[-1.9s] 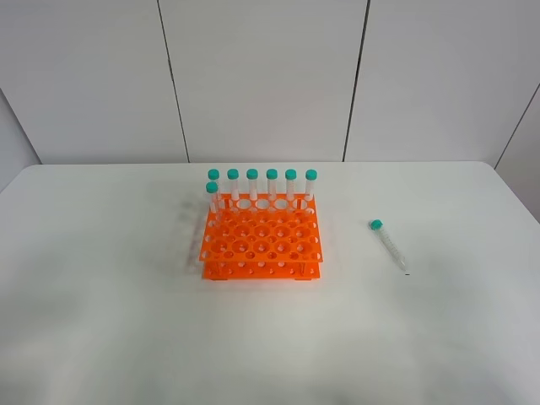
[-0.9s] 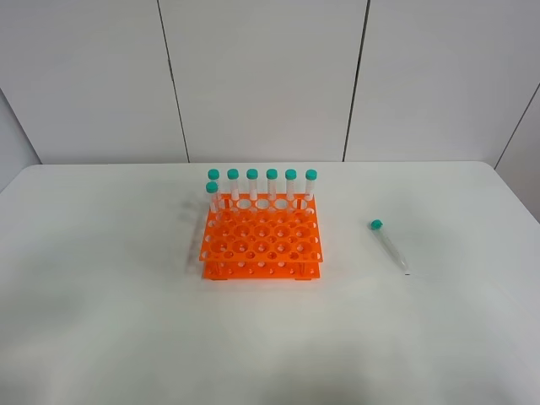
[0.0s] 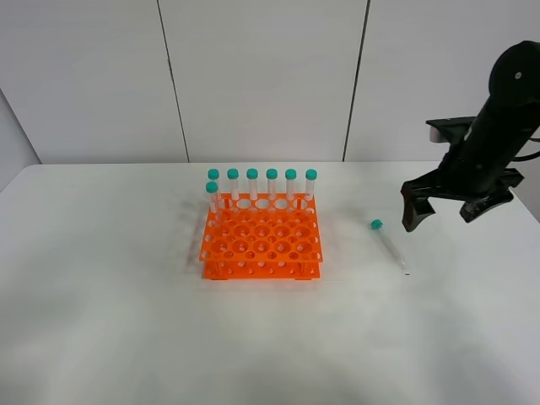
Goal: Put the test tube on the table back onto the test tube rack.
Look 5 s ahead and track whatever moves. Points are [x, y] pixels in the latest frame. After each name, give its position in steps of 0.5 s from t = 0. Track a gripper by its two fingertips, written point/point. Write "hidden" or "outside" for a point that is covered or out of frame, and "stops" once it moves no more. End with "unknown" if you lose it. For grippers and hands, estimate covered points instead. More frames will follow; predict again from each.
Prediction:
clear test tube with teal cap: [390, 245] [390, 245] [390, 245] [390, 245] [390, 245] [390, 245] [390, 245] [390, 245] [392, 245] [394, 240] [422, 215]
right gripper: [408, 231]/[467, 222] [396, 232]/[450, 221] [389, 240]/[441, 232] [384, 246]/[435, 238] [381, 247]/[431, 239] [376, 253]/[425, 246] [375, 259]/[422, 252] [376, 261]/[421, 254] [386, 261]/[415, 256] [399, 256]/[410, 254] [424, 218]/[432, 233]

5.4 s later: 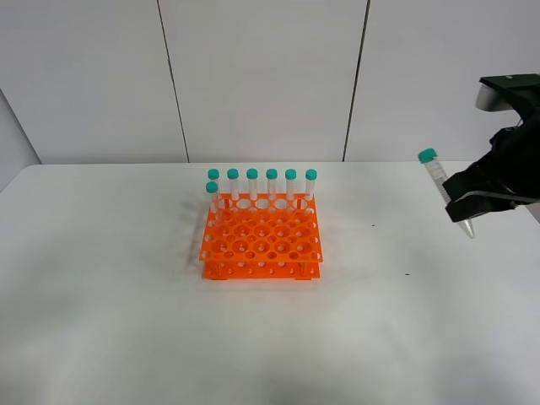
clear test tube with teal cap: [447, 192] [322, 207] [292, 230] [290, 222] [287, 215] [286, 210] [286, 210] [286, 210] [287, 211] stops
left gripper: outside outside outside outside outside [203, 134]/[172, 155] [281, 157]/[249, 178] [299, 156]/[265, 179] [298, 157]/[267, 179] [292, 161]/[270, 176] [287, 166]/[275, 174]
right gripper: [445, 186]/[451, 214] [329, 226]/[337, 236] [300, 249]/[305, 261] [296, 241]/[302, 253] [292, 234]/[299, 246] stops

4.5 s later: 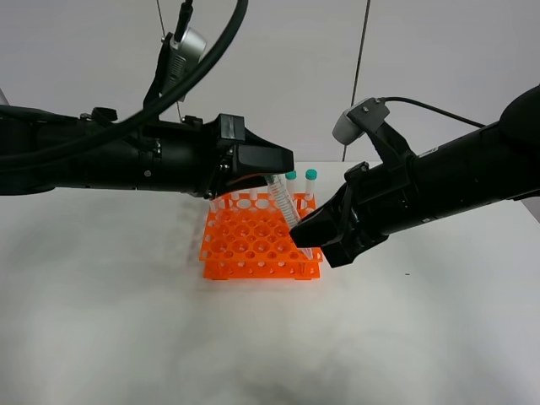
clear test tube with teal cap: [289, 212] [289, 213] [290, 214] [291, 214] [292, 214] [292, 214] [292, 214] [292, 214] [292, 214] [292, 214] [269, 198]
left gripper: [292, 161]/[270, 176] [287, 166]/[275, 174] [288, 167]/[276, 174] [289, 167]/[276, 174] [289, 167]/[277, 174] [289, 167]/[277, 174] [289, 167]/[277, 174] [289, 167]/[277, 174] [289, 167]/[277, 174] [289, 167]/[277, 174] [269, 152]/[256, 158]
right gripper: [290, 230]/[297, 244] [292, 233]/[299, 246] [324, 224]/[350, 225] [356, 215]/[402, 204] [388, 207]/[453, 183] [436, 229]/[502, 211] [488, 283]/[538, 273] outside outside outside outside

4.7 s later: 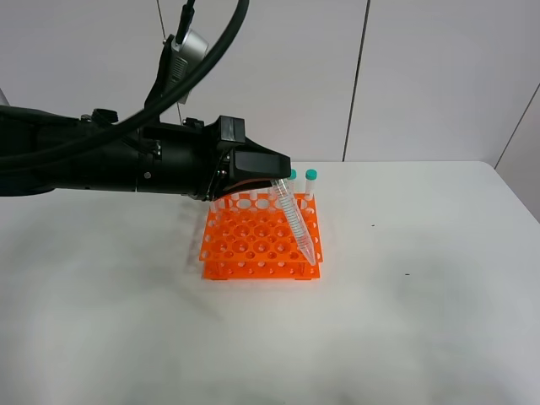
clear test tube with teal cap: [292, 214] [256, 189] [221, 163] [178, 136] [233, 177] [230, 164] [232, 169] [235, 181] [236, 190] [235, 196] [234, 203]
left gripper: [289, 167]/[277, 174] [257, 143]/[244, 149] [224, 119]/[212, 125] [185, 131]/[189, 106] [251, 167]/[242, 149] [250, 148]/[240, 132] [255, 153]/[243, 142] [259, 166]/[247, 154] [260, 175]/[247, 164] [258, 183]/[245, 172] [256, 191]/[243, 180]

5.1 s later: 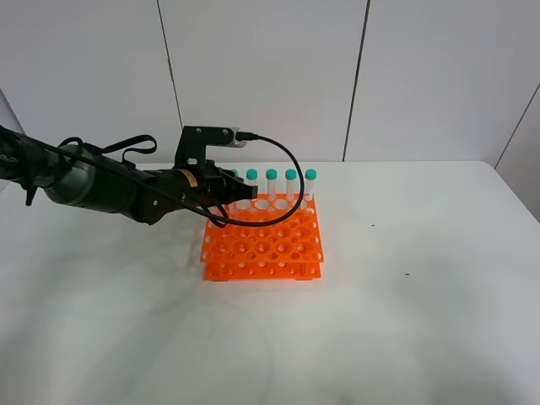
left gripper: [256, 192]/[243, 181] [255, 191]/[243, 181] [255, 189]/[242, 180] [254, 191]/[242, 181] [252, 198]/[240, 186] [252, 198]/[240, 186] [253, 200]/[242, 186] [234, 175]/[223, 159] [213, 160]/[204, 141] [157, 216]/[181, 209] [83, 226]/[129, 232]

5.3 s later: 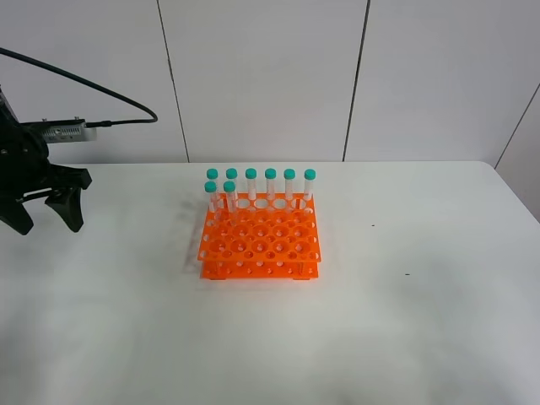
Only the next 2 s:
left gripper: [25, 234]/[77, 231] [0, 312]/[14, 309] outside outside outside

